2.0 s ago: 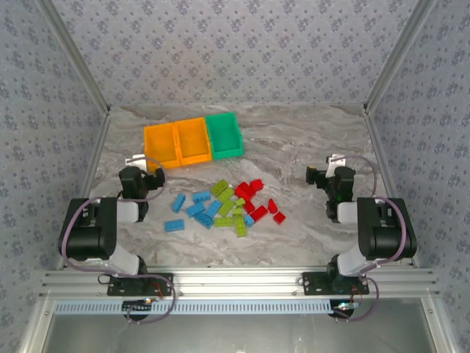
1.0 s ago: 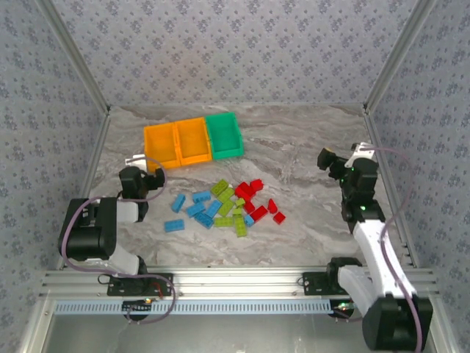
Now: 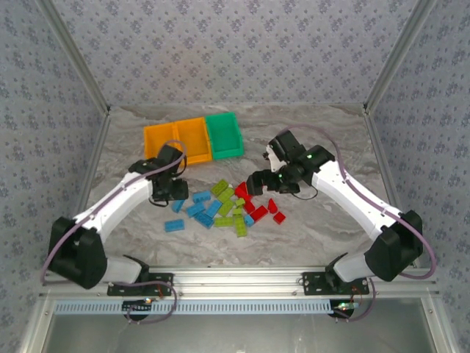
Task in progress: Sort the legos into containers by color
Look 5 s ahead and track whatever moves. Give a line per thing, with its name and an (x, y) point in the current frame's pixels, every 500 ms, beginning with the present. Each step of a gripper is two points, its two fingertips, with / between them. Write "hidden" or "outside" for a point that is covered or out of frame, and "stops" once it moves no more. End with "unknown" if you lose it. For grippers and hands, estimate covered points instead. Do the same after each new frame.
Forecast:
blue lego brick: (178, 203) (180, 203) (177, 185) (173, 168) (156, 138) (161, 143) (162, 148) (163, 147) stops
small red lego brick: hidden hidden hidden hidden (256, 185) (256, 185) (256, 185) (257, 185) (263, 178) (268, 171) hidden
robot's left gripper: (167, 195)/(182, 194) (176, 200)/(182, 200) (175, 196)/(187, 197) (182, 195)/(187, 195) (153, 136)/(158, 135) (154, 135)/(163, 132) (168, 119)/(180, 117) (184, 166)/(201, 175) (184, 168)/(202, 179) (178, 161)/(200, 166) (169, 173)/(191, 168)
robot's right gripper: (252, 191)/(277, 190) (252, 191)/(278, 190) (251, 186)/(277, 184) (251, 188)/(278, 184) (250, 171)/(276, 165) (261, 172)/(288, 169) (257, 172)/(283, 174) (251, 179)/(273, 188) (257, 186)/(266, 190) (251, 134)/(259, 135) (220, 129)/(227, 127)

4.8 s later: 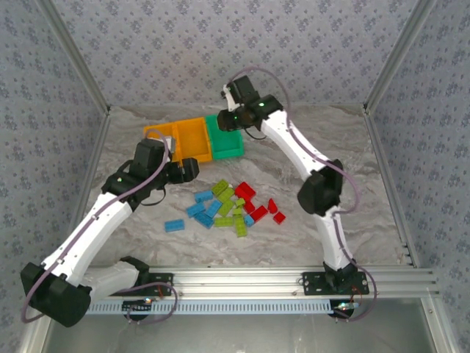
lime green lego brick: (219, 188) (219, 188) (219, 188) (219, 188) (219, 188) (219, 188) hidden hidden hidden (194, 137) hidden
robot's left gripper: (172, 168)/(194, 165) (165, 180)/(187, 174) (196, 179)/(216, 181) (215, 179)/(232, 184) (215, 179)/(229, 183) (215, 180)/(227, 183) (210, 172)/(216, 174) (190, 108)/(196, 107) (191, 117)/(202, 116) (190, 114)/(202, 114) (190, 153)/(210, 171)
robot's right gripper: (223, 123)/(231, 121) (215, 127)/(228, 124) (240, 126)/(259, 122) (269, 162)/(296, 157) (270, 172)/(297, 174) (271, 169)/(298, 172) (269, 166)/(296, 170) (269, 160)/(296, 166) (278, 168)/(305, 175) (269, 193)/(292, 197) (266, 203)/(277, 204)

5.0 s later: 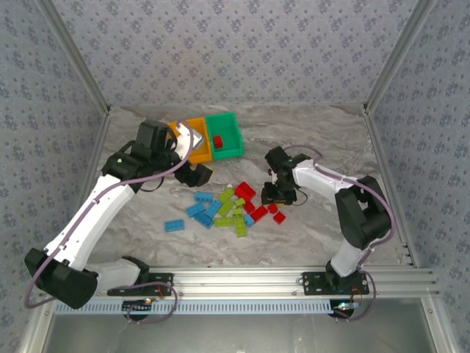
red curved lego brick: (272, 206) (261, 172) (255, 152) hidden (226, 142) stops
blue lego brick: (203, 197) (203, 197) (203, 197) (203, 197) (203, 197) hidden hidden (203, 195) hidden (161, 142) (157, 152)
robot's left gripper: (190, 153)/(210, 170) (190, 156)/(210, 174) (187, 147)/(211, 153) (183, 163)/(207, 166) (185, 185)/(210, 190) (192, 199)/(216, 201) (193, 195)/(212, 197) (189, 181)/(203, 181) (153, 132)/(167, 126) (154, 133)/(170, 126) (169, 123)/(189, 122)
robot's right gripper: (266, 203)/(278, 204) (269, 195)/(275, 195) (234, 132)/(239, 133) (217, 125)/(228, 124) (250, 147)/(271, 142) (263, 172)/(288, 172) (264, 172)/(289, 175) (254, 170)/(277, 174) (253, 158)/(276, 163) (256, 157)/(279, 163) (249, 176)/(273, 178)

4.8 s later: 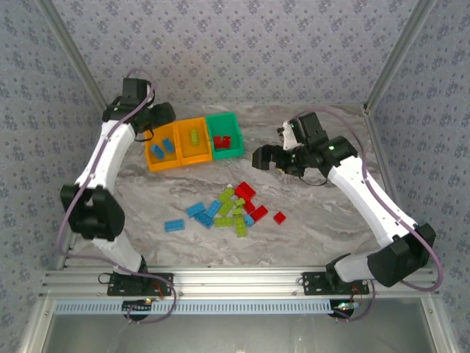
long red lego brick: (248, 189) (246, 189) (245, 188) (245, 188) (245, 188) (243, 174) (242, 156) (231, 129) (227, 132) (225, 137) (225, 137)
robot's left gripper: (152, 122)/(170, 115) (189, 158)/(207, 173) (196, 167)/(214, 186) (197, 168)/(214, 186) (196, 166)/(215, 184) (195, 168)/(214, 185) (195, 170)/(214, 186) (191, 165)/(214, 175) (185, 168)/(209, 177) (194, 179)/(217, 188) (228, 215)/(246, 223)
robot's right gripper: (254, 164)/(278, 169) (244, 191)/(261, 190) (244, 190)/(256, 190) (247, 188)/(251, 188) (245, 172)/(256, 172) (238, 185)/(251, 184) (243, 174)/(250, 174) (227, 125)/(234, 124) (225, 119)/(236, 117) (258, 133)/(272, 130) (282, 180)/(303, 185)

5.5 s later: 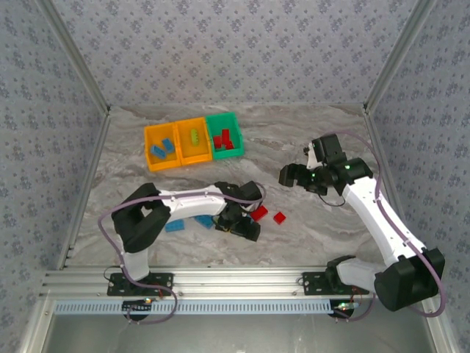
long red lego brick: hidden hidden (240, 196) (240, 196) (240, 196) (240, 196) (241, 195) (245, 194) (240, 169) (232, 139) (231, 134)
robot's left gripper: (230, 231)/(251, 238) (232, 231)/(241, 234) (222, 198)/(230, 199) (191, 133)/(199, 131) (192, 131)/(203, 128) (196, 149)/(212, 155) (193, 197)/(208, 215) (196, 199)/(208, 219) (195, 182)/(214, 200) (190, 182)/(214, 187) (192, 193)/(214, 195)
robot's right gripper: (283, 180)/(305, 186) (283, 182)/(306, 189) (260, 197)/(282, 203) (261, 190)/(282, 196) (268, 187)/(291, 194) (252, 199)/(273, 199) (227, 191)/(242, 187) (238, 191)/(243, 190) (238, 138)/(243, 138) (222, 123)/(233, 121) (244, 127)/(260, 123)

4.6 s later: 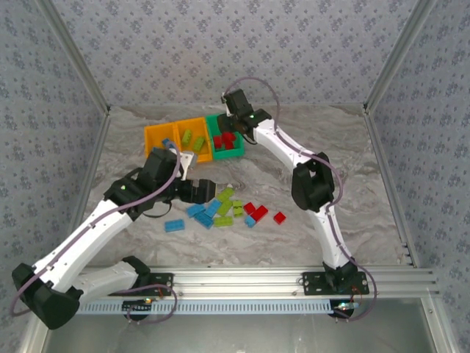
blue lego brick: (174, 225) (174, 225) (174, 225) (174, 225) (177, 225) hidden hidden (156, 140) hidden (158, 142) (158, 142)
robot's left gripper: (189, 183)/(213, 188) (196, 197)/(216, 199) (178, 210)/(198, 215) (165, 230)/(191, 225) (170, 227)/(185, 224) (162, 175)/(177, 169) (155, 138)/(170, 132) (153, 132)/(170, 124) (174, 139)/(195, 142) (184, 198)/(199, 221) (193, 202)/(208, 225)
robot's right gripper: (223, 122)/(234, 120) (255, 134)/(275, 129) (267, 182)/(290, 181) (261, 183)/(285, 182) (260, 184)/(283, 183) (242, 188)/(261, 185) (241, 183)/(261, 180) (243, 183)/(263, 179) (242, 186)/(267, 181) (266, 213)/(292, 213) (276, 218)/(290, 222)

